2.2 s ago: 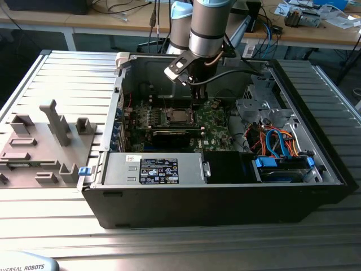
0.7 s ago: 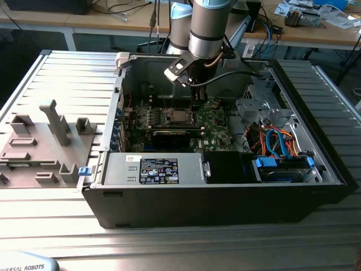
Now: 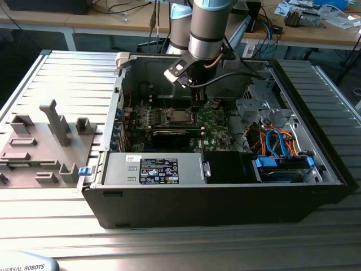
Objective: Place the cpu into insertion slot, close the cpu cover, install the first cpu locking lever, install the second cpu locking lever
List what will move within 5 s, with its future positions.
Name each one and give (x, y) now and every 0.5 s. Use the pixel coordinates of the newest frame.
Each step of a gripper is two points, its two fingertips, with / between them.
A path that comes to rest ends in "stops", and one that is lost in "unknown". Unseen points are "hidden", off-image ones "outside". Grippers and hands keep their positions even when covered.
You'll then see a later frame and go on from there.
metal cpu locking lever: (191, 113) (191, 113) (191, 113) (189, 113) (188, 114) (187, 114) (185, 114) (185, 114) (183, 115) (180, 117) (179, 119)
gripper: (195, 111)/(194, 111) (194, 111)/(194, 111) (194, 112)/(194, 112) (191, 113)/(191, 112) (189, 113)/(189, 112) (187, 113)/(187, 112) (187, 113)/(186, 112) (186, 113)/(186, 113) (184, 113)/(184, 113) (178, 113)/(178, 113) (174, 115)/(174, 115)

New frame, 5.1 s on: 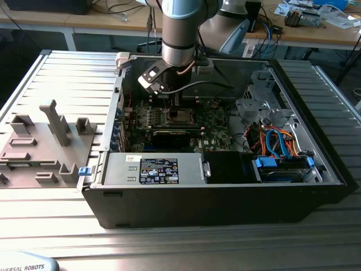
gripper: (174, 116)/(174, 115) (174, 116)/(174, 116) (177, 115)/(177, 115) (178, 113)/(178, 113) (179, 112)/(179, 112) (179, 111)/(179, 110) (179, 110)/(179, 110) (179, 109)/(179, 109) (179, 108)/(179, 108) (179, 106)/(179, 106) (180, 104)/(180, 104)

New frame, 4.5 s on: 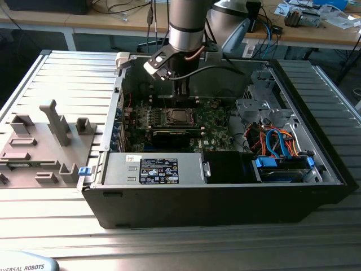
gripper: (179, 106)/(179, 106) (180, 104)/(180, 104) (180, 102)/(180, 102) (180, 101)/(180, 101) (180, 100)/(180, 100) stops

